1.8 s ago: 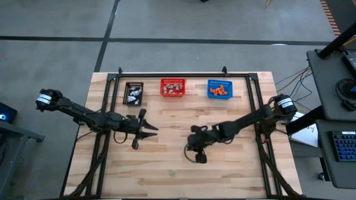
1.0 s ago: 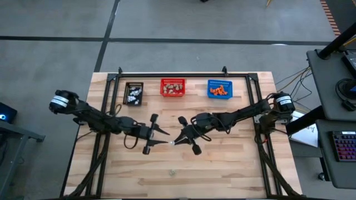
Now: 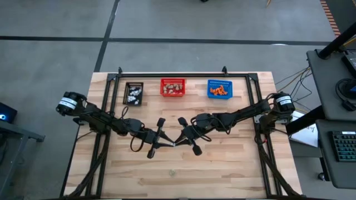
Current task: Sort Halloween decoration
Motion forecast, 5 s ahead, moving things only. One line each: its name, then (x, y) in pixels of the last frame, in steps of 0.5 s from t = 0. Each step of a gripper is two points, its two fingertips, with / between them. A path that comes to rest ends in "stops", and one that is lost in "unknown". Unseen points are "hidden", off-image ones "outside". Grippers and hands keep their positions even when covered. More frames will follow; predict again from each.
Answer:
small white Halloween decoration: (174, 144) (174, 144) (174, 144) hidden hidden hidden hidden hidden (141, 87) stops
robot's left gripper: (174, 144)/(174, 146) (175, 144)/(174, 146) (174, 142)/(174, 144) (161, 113)/(162, 114) (139, 90)/(140, 90) (135, 89)/(136, 90) (135, 89)/(136, 91) (136, 88)/(138, 90) (151, 101)/(153, 103) (157, 136)/(157, 139) (157, 148)/(157, 152)
robot's right gripper: (174, 144)/(174, 144) (174, 144)/(173, 142) (174, 142)/(173, 138) (178, 127)/(178, 122) (178, 125)/(178, 120) (178, 125)/(178, 120) (179, 126)/(179, 120) (179, 127)/(180, 122) (181, 135)/(181, 131) (182, 144)/(182, 139) (181, 154)/(180, 149)

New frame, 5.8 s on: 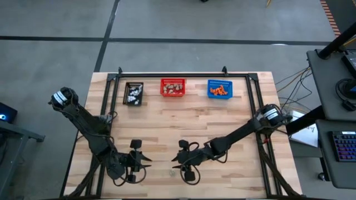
beige miniature skull: (172, 173) (172, 173) (172, 173) (172, 173) (172, 173) (172, 171) (172, 171) (170, 145) (170, 117) (176, 85) (175, 85)
robot's left gripper: (152, 162)/(151, 165) (151, 163)/(151, 166) (152, 163)/(151, 166) (152, 163)/(151, 166) (152, 163)/(151, 166) (152, 163)/(151, 166) (152, 163)/(151, 166) (152, 163)/(151, 166) (152, 157)/(152, 161) (155, 147)/(155, 151) (156, 145)/(156, 148)
robot's right gripper: (173, 167)/(172, 162) (174, 170)/(173, 163) (173, 172)/(172, 164) (172, 175)/(171, 167) (172, 174)/(171, 167) (172, 173)/(171, 168) (172, 172)/(171, 169) (168, 163)/(168, 159) (166, 120)/(166, 117) (176, 84)/(177, 81) (172, 84)/(173, 81)

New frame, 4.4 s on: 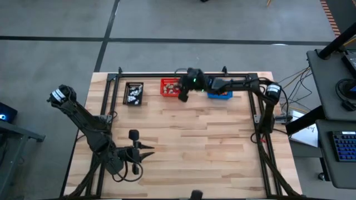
robot's left gripper: (154, 149)/(154, 152) (156, 145)/(156, 148) (155, 144)/(156, 147) (157, 142)/(157, 145) (166, 137)/(166, 140) (158, 120)/(158, 124) (150, 112)/(151, 115) (148, 112)/(148, 115) (145, 112)/(145, 116) (139, 112)/(139, 115) (139, 114)/(139, 117)
robot's right gripper: (174, 87)/(176, 84) (173, 84)/(174, 82) (173, 87)/(174, 84) (172, 88)/(173, 83) (173, 104)/(172, 99) (187, 108)/(186, 103) (195, 111)/(194, 106) (202, 112)/(201, 107) (210, 110)/(209, 105) (214, 109)/(214, 103) (215, 110)/(214, 104)

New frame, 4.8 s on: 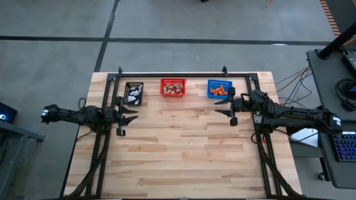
robot's right gripper: (214, 109)/(214, 104) (217, 109)/(216, 104) (220, 109)/(219, 104) (225, 110)/(225, 104) (226, 112)/(226, 107) (224, 114)/(224, 109) (224, 114)/(224, 109) (224, 113)/(224, 109) (225, 106)/(227, 103) (225, 111)/(226, 107) (224, 112)/(225, 107)

